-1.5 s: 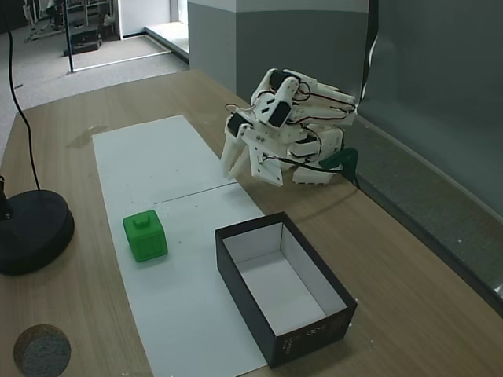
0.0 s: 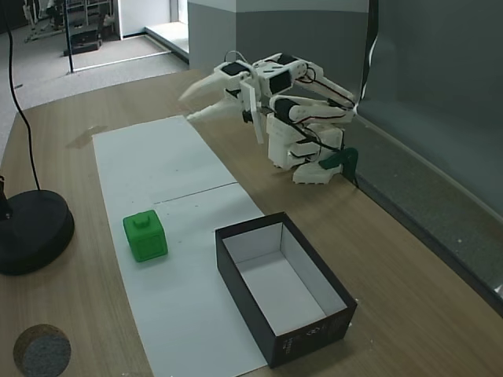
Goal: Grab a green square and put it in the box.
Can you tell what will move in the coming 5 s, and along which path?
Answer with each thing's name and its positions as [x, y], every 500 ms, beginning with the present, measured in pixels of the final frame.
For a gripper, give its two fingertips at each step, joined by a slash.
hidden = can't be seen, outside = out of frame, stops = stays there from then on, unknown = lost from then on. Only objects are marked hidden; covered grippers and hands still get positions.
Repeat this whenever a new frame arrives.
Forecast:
green toy cube: [145, 236] [145, 236] [145, 236] [149, 234] [128, 169] [195, 143] [275, 193] [281, 232] [261, 252] [257, 256] [257, 256]
gripper: [185, 125]/[180, 113] [175, 153]/[151, 141] [162, 212]/[121, 225] [163, 231]/[134, 243] [143, 191]/[126, 195] [236, 149]/[228, 149] [282, 190]/[282, 196] [295, 224]/[297, 233] [297, 220]/[302, 251] [229, 87]/[229, 87] [242, 69]/[241, 69]

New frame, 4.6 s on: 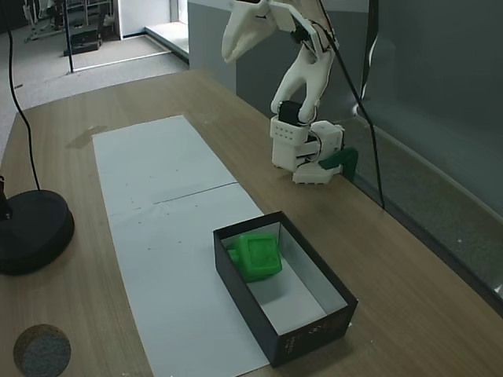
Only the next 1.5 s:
gripper: [228, 65]/[228, 65] [241, 66]/[241, 66] [210, 82]/[210, 82] [192, 145]/[192, 145]

